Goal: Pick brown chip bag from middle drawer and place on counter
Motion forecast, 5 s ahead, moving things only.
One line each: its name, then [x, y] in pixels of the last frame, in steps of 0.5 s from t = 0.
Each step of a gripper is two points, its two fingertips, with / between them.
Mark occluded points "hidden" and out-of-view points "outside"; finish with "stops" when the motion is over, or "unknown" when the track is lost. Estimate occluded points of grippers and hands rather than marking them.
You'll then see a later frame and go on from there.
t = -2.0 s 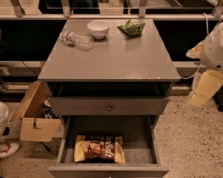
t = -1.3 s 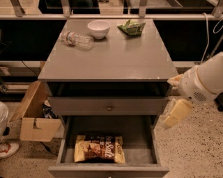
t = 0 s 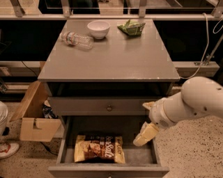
brown chip bag: [99, 149] [99, 149] [99, 149] [99, 149] [99, 149] [99, 149] [99, 149] [99, 149] [98, 149] [107, 142] [115, 139]
robot gripper: [134, 144]/[143, 105] [125, 149]/[134, 114] [118, 152]/[129, 120] [113, 154]/[124, 123] [109, 156]/[118, 126] [104, 157]/[114, 128] [101, 159]/[110, 130] [102, 153]/[107, 136] [102, 148]/[105, 141] [113, 143]/[117, 136] [121, 140]/[124, 134]

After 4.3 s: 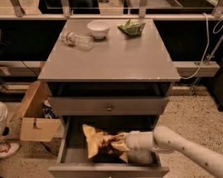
brown chip bag: [105, 143] [113, 140] [115, 138] [117, 127] [121, 117] [125, 107] [127, 96] [132, 65] [139, 41] [140, 35] [142, 35]
robot gripper: [111, 143]/[114, 137] [118, 141]/[122, 135] [121, 139]/[125, 132] [124, 128]/[128, 121] [129, 118]/[134, 110] [133, 108]/[139, 100] [135, 98]/[140, 88] [140, 65]/[147, 55] [146, 42]/[154, 33] [146, 36]/[153, 28] [148, 37]/[156, 28]

